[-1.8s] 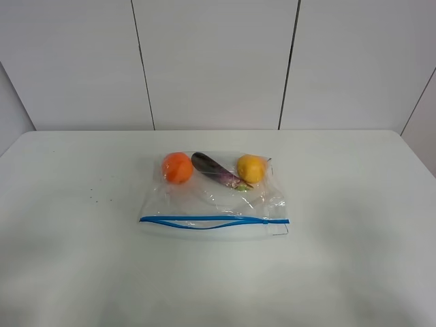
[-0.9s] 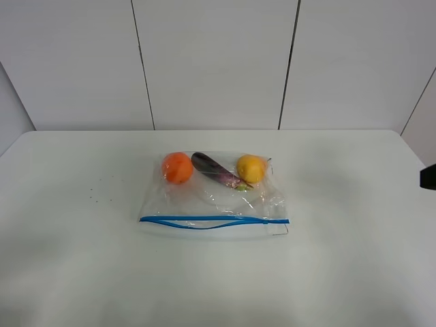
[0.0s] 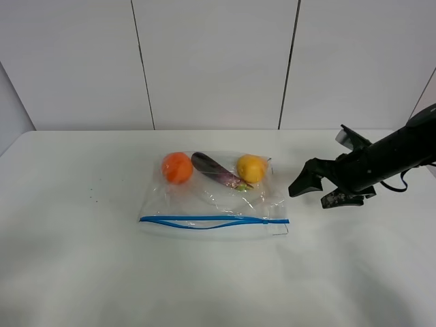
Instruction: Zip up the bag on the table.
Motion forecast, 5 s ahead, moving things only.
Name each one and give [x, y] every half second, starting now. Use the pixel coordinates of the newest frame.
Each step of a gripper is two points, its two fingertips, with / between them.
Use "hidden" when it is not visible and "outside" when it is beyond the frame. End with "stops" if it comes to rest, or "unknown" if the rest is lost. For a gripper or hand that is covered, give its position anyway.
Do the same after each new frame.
clear zip bag with blue zipper holding produce: [214, 191] [214, 191] [214, 191] [213, 189] [209, 183] [204, 174] [201, 165] stops
right gripper: [290, 196]/[322, 205] [273, 199]/[296, 210] [259, 202]/[274, 214] [262, 208]/[268, 215] [262, 203]/[263, 207] [254, 187]/[256, 192] [250, 177]/[251, 183] stops

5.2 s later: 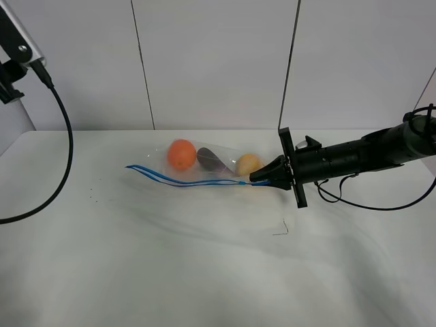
left gripper: outside [133, 38]/[136, 91] [228, 127]/[225, 170] [242, 159]/[242, 197] [248, 171]/[249, 203] [249, 176]/[252, 199] [250, 180]/[252, 195] [250, 184]/[252, 191] [246, 184]/[248, 191] [198, 172]/[200, 178] [155, 167]/[156, 172]

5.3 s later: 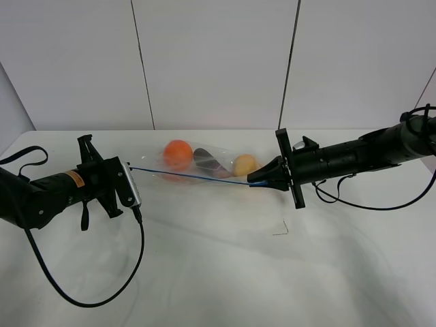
left gripper: [130, 163]/[132, 169] [121, 159]/[127, 177] [100, 163]/[120, 186] [89, 168]/[110, 187] [89, 167]/[97, 183] [53, 176]/[78, 181] [20, 192]/[61, 188] [4, 251]/[17, 247] outside outside outside

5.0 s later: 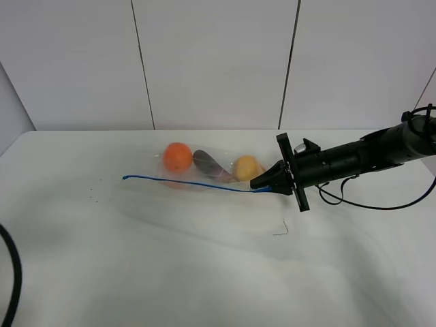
clear zip bag with blue zipper holding produce: [200, 168] [200, 168] [200, 168] [201, 177] [202, 187] stops
right gripper: [250, 185]/[253, 191] [250, 185]/[253, 191] [250, 185]/[253, 191] [252, 185]/[267, 202] [286, 171]/[321, 185] [321, 156]/[365, 157] [339, 165]/[388, 164] [376, 213]/[422, 212] outside outside outside

